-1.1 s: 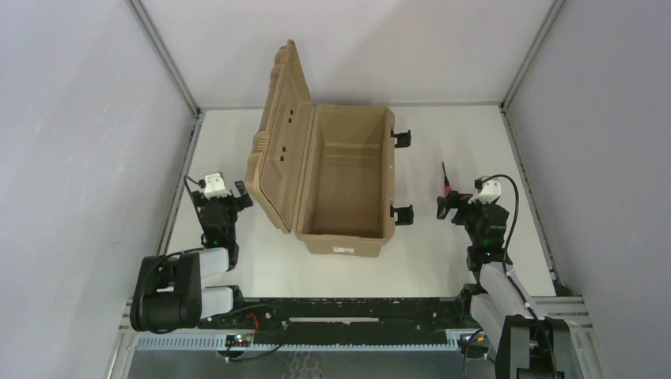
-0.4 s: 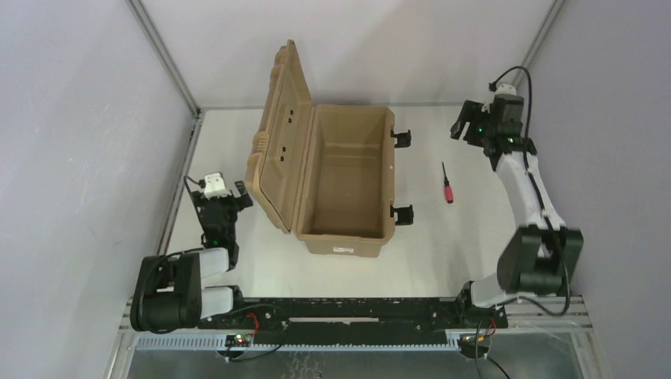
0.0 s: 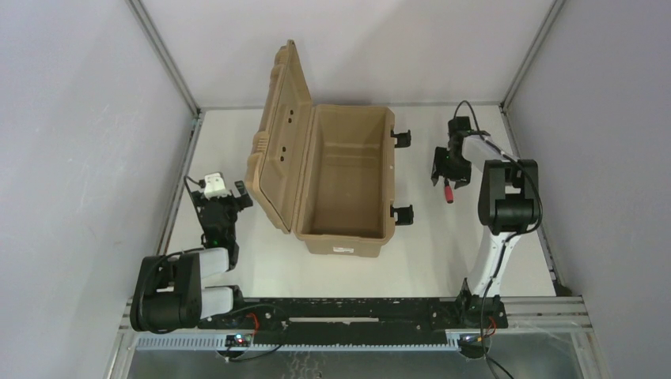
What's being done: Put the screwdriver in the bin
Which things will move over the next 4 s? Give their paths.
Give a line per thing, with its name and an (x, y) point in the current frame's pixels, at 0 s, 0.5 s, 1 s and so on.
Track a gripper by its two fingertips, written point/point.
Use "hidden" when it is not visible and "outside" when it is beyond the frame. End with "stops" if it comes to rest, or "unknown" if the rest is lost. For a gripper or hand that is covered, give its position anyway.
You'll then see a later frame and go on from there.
red-handled screwdriver: (447, 183) (445, 184) (436, 146) (402, 125) (353, 163) (352, 181) stops
right gripper: (434, 184)/(457, 187) (438, 187)/(450, 188) (431, 151)/(439, 153) (397, 131)/(406, 132) (350, 168)/(359, 167) (347, 185)/(357, 185) (344, 175)/(364, 175) (381, 164)/(406, 166) (433, 176)/(452, 181)

